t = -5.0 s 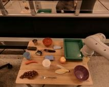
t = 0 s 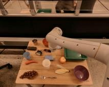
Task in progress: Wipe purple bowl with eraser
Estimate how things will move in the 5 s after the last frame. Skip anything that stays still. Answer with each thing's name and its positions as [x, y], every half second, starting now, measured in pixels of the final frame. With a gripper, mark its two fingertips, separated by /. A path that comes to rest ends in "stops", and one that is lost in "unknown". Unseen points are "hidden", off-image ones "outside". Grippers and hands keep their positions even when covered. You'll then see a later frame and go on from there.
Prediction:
robot's right gripper: [53, 57]/[50, 46] [50, 56]/[46, 46] [47, 56]/[43, 45] [45, 55]/[42, 46] [43, 54]/[41, 46] [41, 54]/[39, 47] [39, 51]/[38, 50] [38, 52]/[37, 50] [38, 51]/[37, 50] [39, 54]/[37, 48] [39, 56]/[37, 46]

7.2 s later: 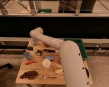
robot's right gripper: [34, 52]/[32, 43] [33, 51]/[31, 43] [32, 51]/[30, 43] [32, 52]/[30, 44] [33, 51]/[31, 44] [33, 52]/[32, 44] [33, 52]/[32, 45] [33, 51]/[32, 46] [33, 52]/[32, 47] [33, 50]/[32, 48] [32, 48]/[32, 45]

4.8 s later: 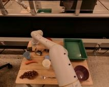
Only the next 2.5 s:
black rectangular eraser: [32, 49] [32, 46] [35, 44] [39, 45] [44, 46] [52, 49]
robot's right gripper: [32, 49]/[32, 47] [33, 46]/[32, 43] [36, 43]/[36, 41] [40, 45]/[40, 41] [46, 46]/[46, 43] [53, 50]/[54, 46]

